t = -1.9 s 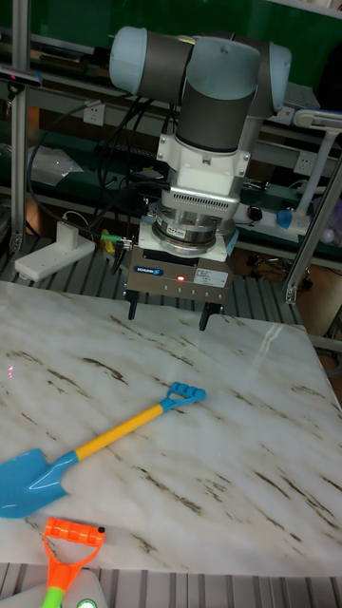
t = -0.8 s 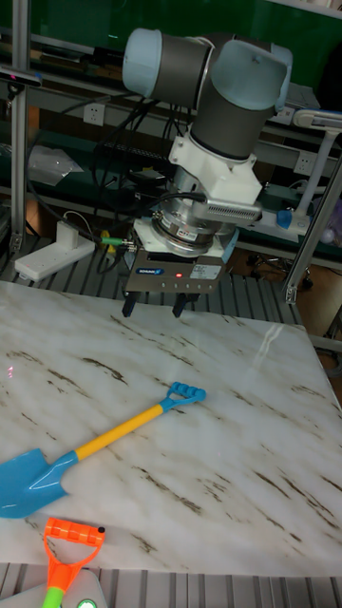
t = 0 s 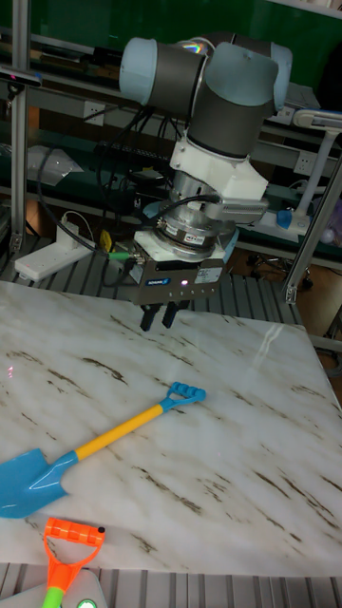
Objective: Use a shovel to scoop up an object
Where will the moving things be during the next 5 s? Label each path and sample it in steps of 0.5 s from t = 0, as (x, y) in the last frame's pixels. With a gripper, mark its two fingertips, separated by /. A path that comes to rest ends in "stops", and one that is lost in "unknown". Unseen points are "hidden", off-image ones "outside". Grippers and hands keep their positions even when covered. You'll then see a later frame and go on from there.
robot gripper: (145, 330)/(167, 327) (155, 335)/(166, 332) (158, 343)/(165, 341) (163, 323)/(170, 322) (167, 303)/(175, 303) (168, 298)/(176, 298) (167, 301)/(175, 302) (172, 305)/(180, 305) (175, 306)/(183, 307) (171, 321)/(179, 321) (169, 357)/(178, 357)

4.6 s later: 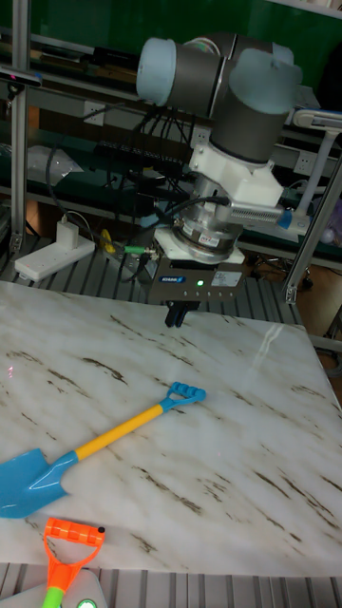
robot gripper: (169, 326)/(178, 326) (169, 365)/(178, 365) (169, 367)/(178, 366) (169, 359)/(178, 358) (175, 360)/(184, 359) (172, 350)/(181, 350) (168, 345)/(177, 345) (165, 342)/(174, 342) (176, 359)/(184, 359) (181, 368)/(190, 368) (175, 366)/(183, 366)

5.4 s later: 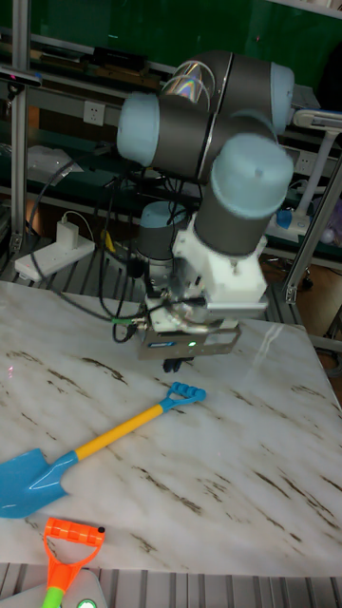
blue toy shovel with yellow shaft: (93, 448) (93, 448) (93, 448) (93, 448) (93, 448) (95, 449) (97, 452) (102, 456) (99, 454) stops
robot gripper: (167, 371)/(175, 371) (155, 390)/(163, 389) (148, 399)/(156, 398) (146, 394)/(154, 393) (145, 390)/(153, 388) (148, 394)/(156, 392) (154, 402)/(162, 400) (164, 412)/(172, 410) (161, 413)/(169, 411) (157, 410)/(165, 408) (147, 400)/(155, 398)

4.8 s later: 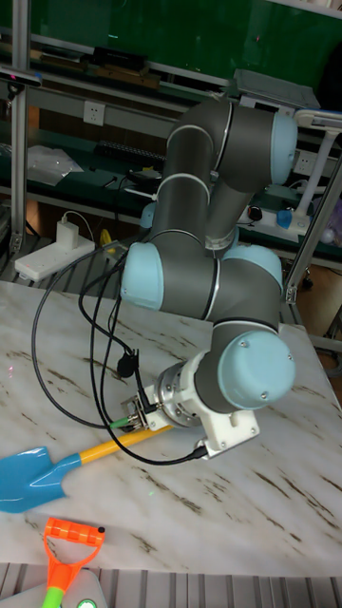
blue toy shovel with yellow shaft: (97, 453) (98, 454) (104, 460) (108, 473) (108, 478) (107, 480) (107, 480) (107, 480) (106, 476) (105, 472) (104, 466)
robot gripper: (148, 399)/(156, 397) (149, 403)/(157, 401) (160, 417)/(168, 415) (164, 432)/(172, 430) (156, 444)/(164, 442) (145, 449)/(153, 447) (131, 485)/(139, 483) (105, 510)/(114, 507) (87, 499)/(96, 497) (78, 489)/(87, 487) (80, 487)/(88, 484)

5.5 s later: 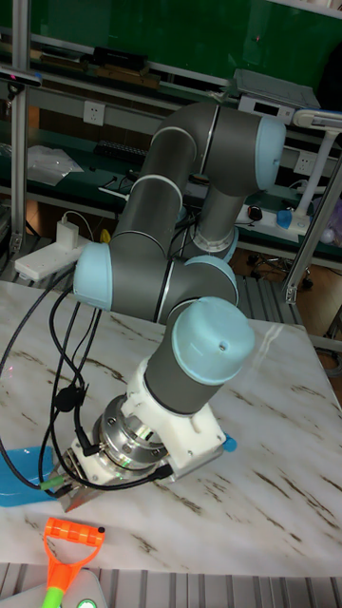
blue toy shovel with yellow shaft: (102, 460) (101, 456) (100, 445) (99, 442) (99, 442) (100, 440) (100, 430) (101, 423) stops
robot gripper: (82, 485)/(90, 482) (79, 473)/(87, 470) (73, 450)/(81, 446) (74, 453)/(81, 450) (74, 460)/(82, 456) (69, 450)/(77, 446) (68, 438)/(76, 434) (72, 433)/(79, 429) (92, 447)/(99, 442) (147, 452)/(152, 446) (171, 451)/(173, 444)

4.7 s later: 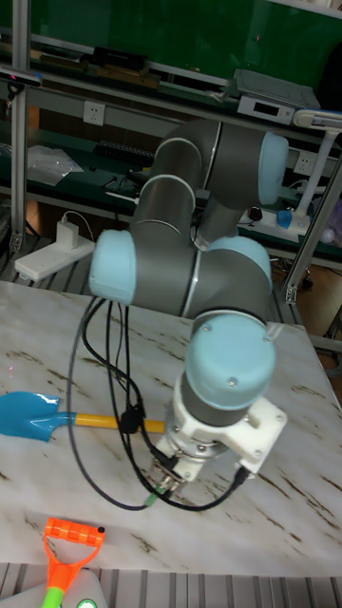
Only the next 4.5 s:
robot gripper: (169, 454)/(173, 448) (172, 449)/(174, 442) (172, 444)/(173, 437) (162, 439)/(163, 433) (152, 435)/(153, 429) (144, 434)/(145, 427) (144, 445)/(143, 431) (138, 449)/(137, 428) (122, 448)/(124, 419) (107, 447)/(111, 409)

